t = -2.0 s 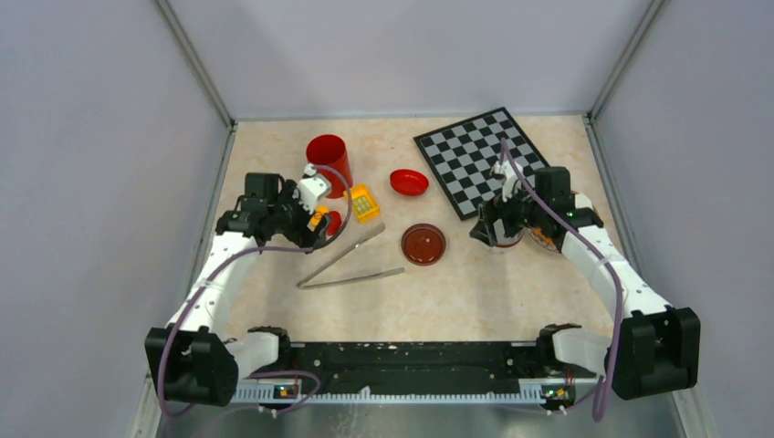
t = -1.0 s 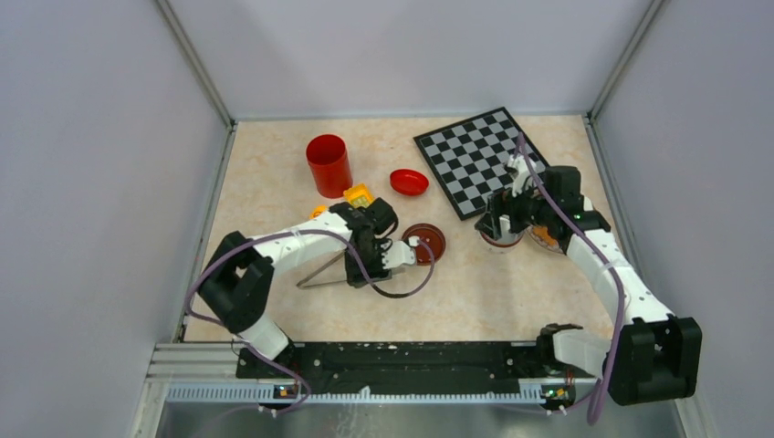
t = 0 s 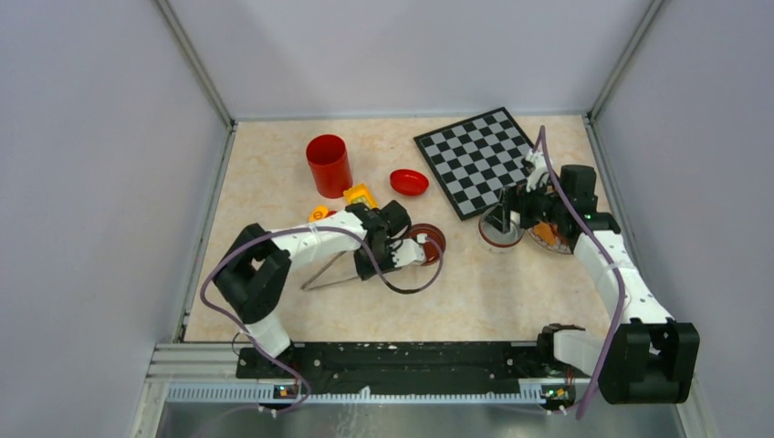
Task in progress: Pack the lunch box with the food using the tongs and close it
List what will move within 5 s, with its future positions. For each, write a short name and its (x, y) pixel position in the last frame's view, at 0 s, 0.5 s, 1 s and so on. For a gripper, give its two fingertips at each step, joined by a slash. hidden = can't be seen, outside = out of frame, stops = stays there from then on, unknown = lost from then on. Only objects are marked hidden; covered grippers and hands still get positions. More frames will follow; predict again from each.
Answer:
metal tongs: (354, 260) (373, 209) (382, 154) (378, 138) (377, 138) (376, 136) (378, 140) stops
robot's left gripper: (366, 279)/(366, 279) (401, 230)/(401, 230) (395, 154)/(395, 154) (386, 134)/(386, 134) (385, 136)/(385, 136) (384, 132)/(384, 132) (385, 135)/(385, 135) (385, 137)/(385, 137) (384, 136)/(384, 136) (384, 137)/(384, 137) (385, 143)/(389, 146)
robot's right gripper: (485, 217)/(510, 208) (475, 188)/(493, 176) (445, 168)/(448, 157) (425, 187)/(418, 180) (400, 201)/(393, 200) (388, 186)/(384, 188) (385, 182)/(384, 186) (381, 184)/(382, 187) (382, 182)/(382, 185) (383, 182)/(381, 184) (386, 179)/(386, 180)

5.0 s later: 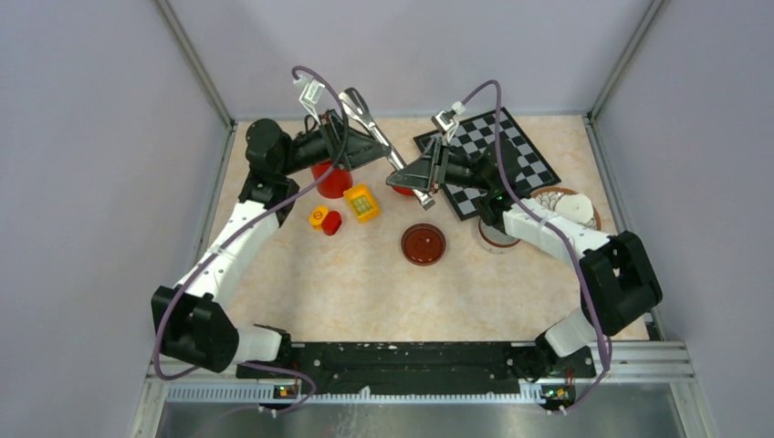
metal tongs: (382, 144) (435, 126) (493, 157) (549, 203) (590, 220) (610, 232) (612, 243) (610, 242) (605, 243) stops
robot's left gripper: (385, 142)/(389, 146) (363, 143)/(379, 155) (360, 170)/(377, 184) (360, 175)/(376, 191) (360, 181)/(376, 197) stops
robot's right gripper: (387, 178)/(387, 179) (436, 162)/(438, 162) (509, 196)/(515, 193) (558, 231)/(565, 228) (603, 252)/(613, 249) (630, 266)/(640, 263) (635, 278)/(646, 273) (633, 278)/(645, 273) (627, 276)/(640, 270) stops

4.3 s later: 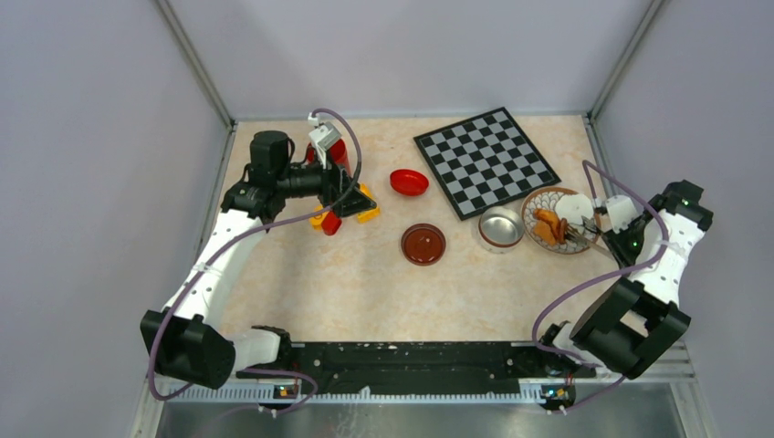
metal tongs: (602, 243) (603, 241) (603, 239) (593, 232) (567, 220) (548, 230) (543, 233) (541, 232) (565, 218) (603, 209) (622, 215)
small sushi roll: (576, 230) (576, 230) (577, 231) (565, 224) (533, 206) (509, 218) (503, 223) stops
robot's right gripper: (624, 275)/(636, 269) (627, 280)/(638, 273) (628, 276)/(637, 270) (635, 265)/(643, 259) (597, 239)/(605, 232) (567, 255)/(574, 249) (563, 255)/(569, 249) (562, 256)/(570, 248) (570, 235)/(579, 228) (626, 242)/(637, 239) (637, 247)/(647, 245)

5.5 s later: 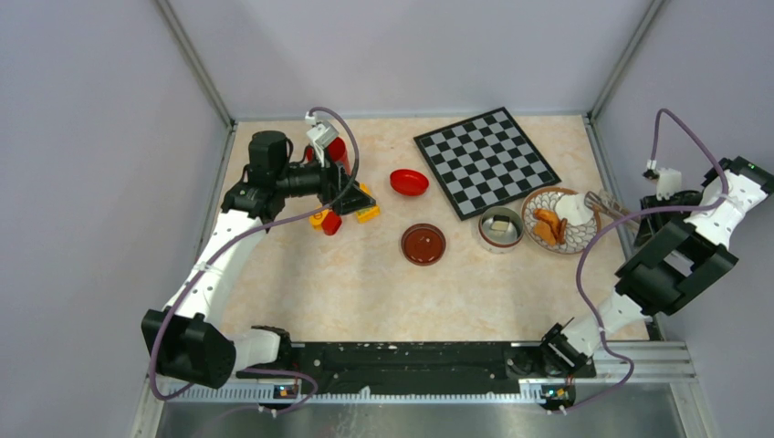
metal tongs: (622, 215) (620, 215) (620, 222) (620, 230) (618, 233) (612, 230) (608, 225) (601, 218) (598, 215) (604, 206) (560, 161)
white round rice cake: (574, 208) (574, 208) (574, 208) (574, 208) (574, 208) (570, 207) (565, 203) (560, 199) (559, 197) (563, 187) (512, 137)
robot's right gripper: (635, 247)/(645, 245) (633, 246)/(643, 245) (632, 255)/(641, 254) (631, 268)/(640, 268) (627, 265)/(636, 266) (620, 260)/(628, 261) (615, 256)/(620, 257) (607, 251)/(612, 251) (604, 248)/(608, 248) (613, 239)/(616, 239) (580, 202)/(583, 201)

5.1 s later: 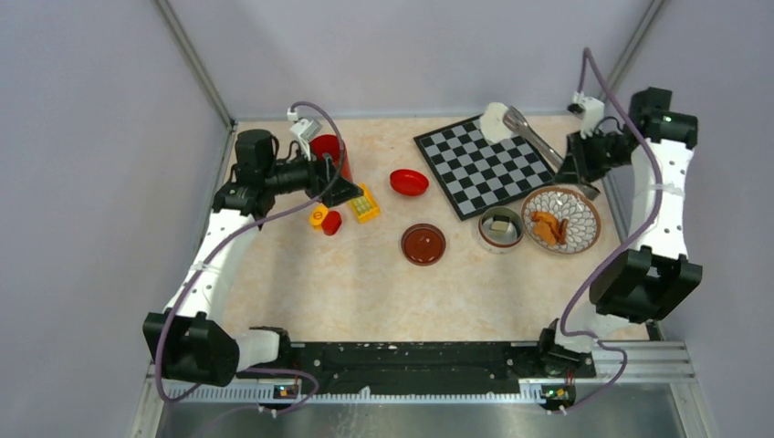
metal tongs: (545, 148) (429, 113) (376, 138) (373, 148) (369, 162) (366, 161) (428, 128) (513, 171) (560, 217) (574, 239) (572, 244)
white round rice cake: (496, 122) (371, 90) (323, 125) (325, 135) (324, 153) (328, 161) stops
robot's left gripper: (345, 178)/(362, 189) (297, 166)/(318, 167) (270, 168)/(291, 163) (270, 167)/(289, 162) (271, 167)/(289, 162) (271, 167)/(289, 162) (275, 171)/(294, 169) (291, 180)/(312, 183) stops
robot's right gripper: (554, 180)/(556, 179) (445, 143)/(446, 141) (394, 165)/(395, 162) (391, 171)/(392, 169) (385, 184)/(388, 180) (383, 182)/(387, 177) (439, 157)/(444, 152) (523, 202)/(529, 198) (575, 260)/(583, 257) (591, 281)/(601, 278) (593, 284)/(603, 281)

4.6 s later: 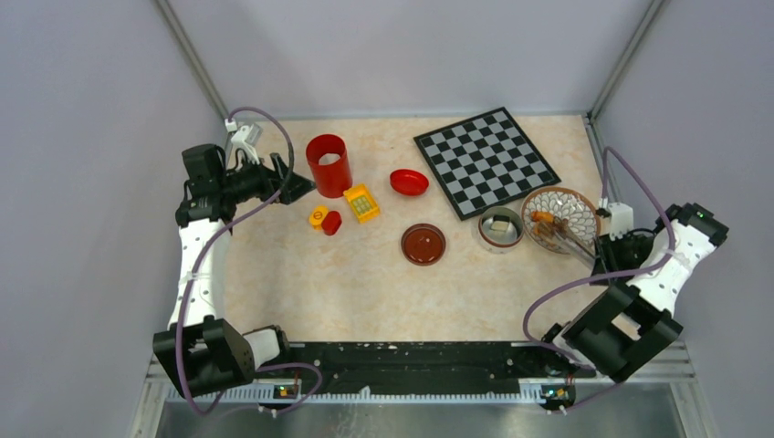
metal tongs: (574, 243) (572, 244) (569, 244) (566, 243) (564, 240) (567, 236) (571, 229) (568, 213) (531, 178) (442, 145) (371, 135)
orange-brown fried food piece: (544, 232) (544, 231) (543, 229) (542, 227) (541, 224) (541, 221) (543, 217) (538, 199) (497, 158) (404, 125) (330, 119)
robot's right gripper: (591, 282)/(601, 279) (592, 285)/(602, 282) (585, 283)/(594, 280) (583, 282)/(592, 279) (582, 274)/(591, 270) (586, 264)/(593, 261) (587, 261)/(595, 259) (589, 253)/(596, 250) (552, 203)/(559, 199) (456, 170)/(460, 164) (388, 159)/(392, 153)

